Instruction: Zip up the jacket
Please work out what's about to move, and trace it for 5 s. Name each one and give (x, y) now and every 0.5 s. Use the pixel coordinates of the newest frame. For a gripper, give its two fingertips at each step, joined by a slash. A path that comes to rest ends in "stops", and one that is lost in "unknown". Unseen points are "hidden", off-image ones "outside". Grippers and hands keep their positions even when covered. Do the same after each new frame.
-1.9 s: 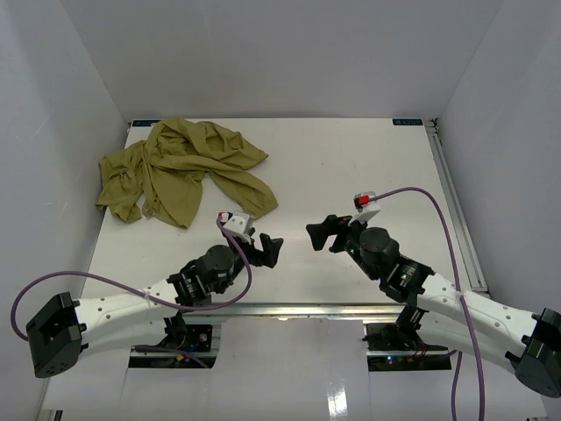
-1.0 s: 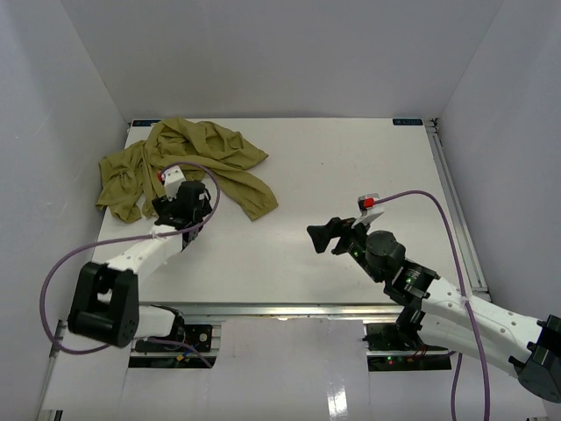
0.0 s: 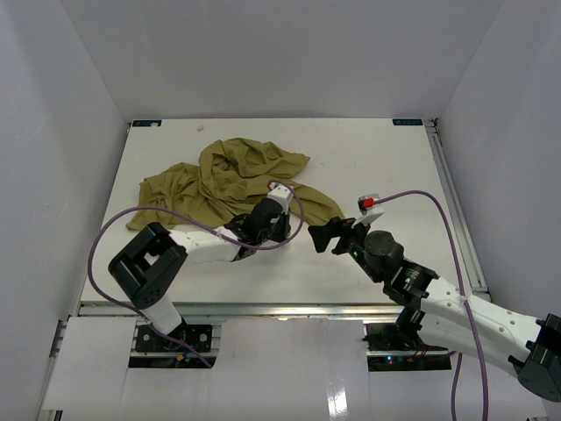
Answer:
olive green jacket: (232, 186) (246, 193) (260, 200) (274, 207) stops
robot's left gripper: (290, 228)/(290, 228) (317, 236)/(333, 244) (269, 231)/(285, 231) (271, 244)/(285, 242) (273, 249)/(286, 246) (273, 241)/(283, 238) (277, 231)/(277, 231) (278, 223)/(278, 223) (286, 225)/(286, 225) (289, 235)/(289, 235) (289, 235)/(290, 237)
robot's right gripper: (309, 227)/(333, 223) (321, 223)/(345, 221) (319, 223)/(343, 221) (319, 224)/(342, 221) (319, 224)/(342, 221) (318, 224)/(342, 221) (311, 230)/(334, 224) (281, 241)/(301, 226) (285, 257)/(292, 243) (287, 251)/(298, 235) (287, 245)/(289, 242)

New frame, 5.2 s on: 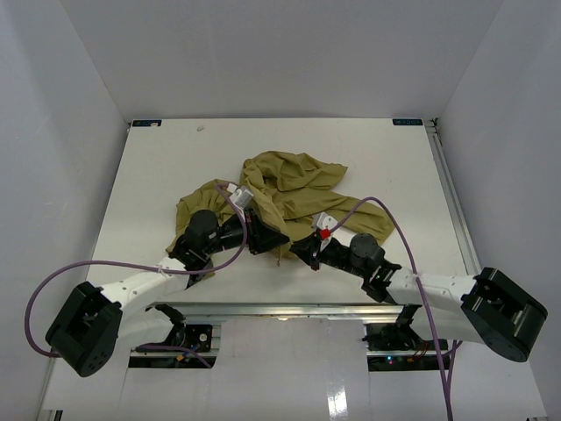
robot's left gripper: (287, 236)/(289, 238) (276, 239)/(281, 245) (276, 242)/(281, 246) (275, 247)/(275, 247) (283, 262)/(283, 262) (284, 267)/(284, 267) (286, 262)/(286, 262) (288, 259)/(288, 259) (289, 258)/(289, 258) stops
robot's right gripper: (286, 245)/(286, 245) (281, 239)/(281, 239) (278, 243)/(278, 243) (286, 253)/(286, 253) (294, 249)/(294, 247) (300, 257)/(301, 244) (298, 281)/(295, 269) (289, 277)/(288, 263) (284, 271)/(283, 255) (283, 271)/(282, 263) (282, 274)/(281, 269)

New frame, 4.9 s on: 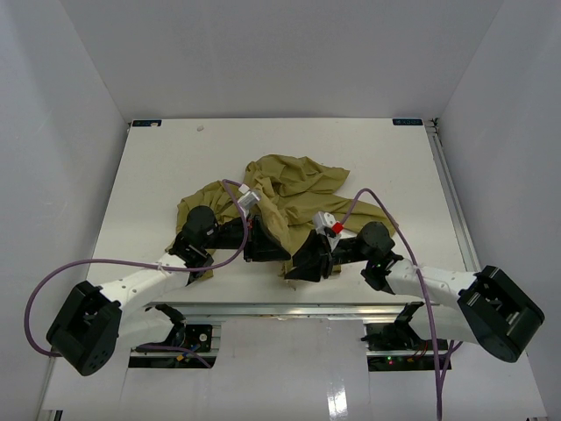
robot's left gripper: (291, 255)/(291, 255) (290, 253)/(290, 253) (287, 249)/(287, 249) (287, 248)/(287, 248) (285, 250)/(285, 250) (285, 250)/(285, 250) (285, 248)/(285, 248) stops

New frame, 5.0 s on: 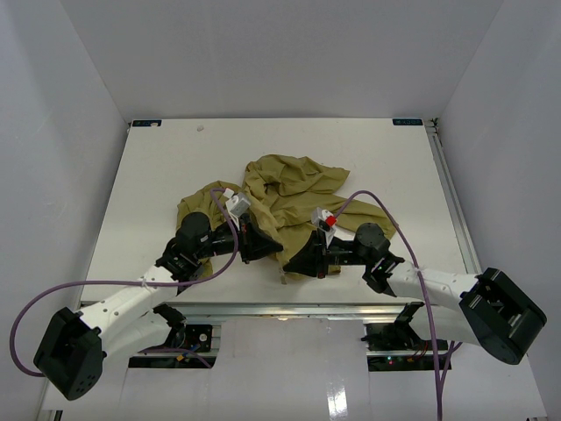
olive green jacket: (279, 213) (279, 213) (279, 213) (279, 213) (279, 213) (283, 210) (288, 208) (287, 208) (286, 207) (280, 202) (275, 200)
robot's left gripper: (282, 246)/(282, 246) (278, 240)/(281, 245) (249, 228)/(259, 227) (196, 241)/(208, 235) (199, 239)/(210, 236) (232, 202)/(241, 201) (205, 205)/(216, 201) (186, 211)/(198, 203) (197, 202)/(197, 202) (178, 139)/(178, 139) (191, 151)/(191, 151)
robot's right gripper: (283, 267)/(283, 267) (284, 263)/(284, 263) (285, 254)/(285, 254) (290, 256)/(290, 256) (293, 258)/(293, 258) (292, 260)/(292, 260) (292, 258)/(292, 258) (293, 258)/(293, 258) (295, 254)/(295, 254) stops

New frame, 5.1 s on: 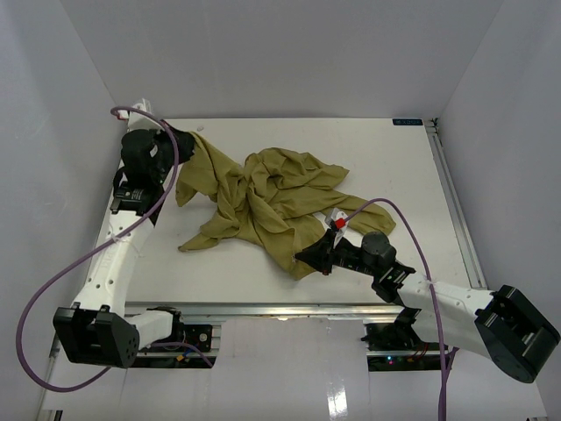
olive green jacket: (274, 200) (258, 193) (251, 200) (254, 209) stops
robot's left gripper: (192, 134)/(192, 134) (175, 101)/(175, 101) (171, 104)/(173, 103) (148, 150)/(161, 143) (227, 218)/(241, 217) (224, 231)/(224, 231) (208, 221)/(208, 221) (230, 228)/(237, 228) (228, 238)/(233, 238) (224, 240)/(228, 241) (211, 220)/(211, 220)

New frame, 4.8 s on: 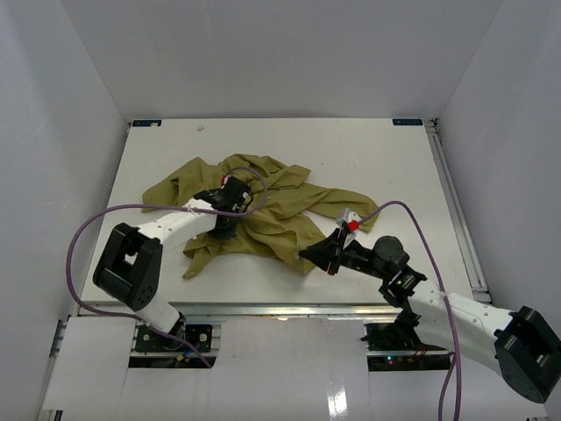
robot's left gripper: (221, 236)/(221, 236) (166, 206)/(166, 206) (137, 220)/(151, 214) (195, 222)/(208, 222) (206, 242)/(217, 243) (211, 234)/(211, 234) (218, 212)/(218, 212) (217, 212)/(229, 210) (221, 237)/(230, 237) (219, 243)/(234, 242) (224, 242)/(225, 242)

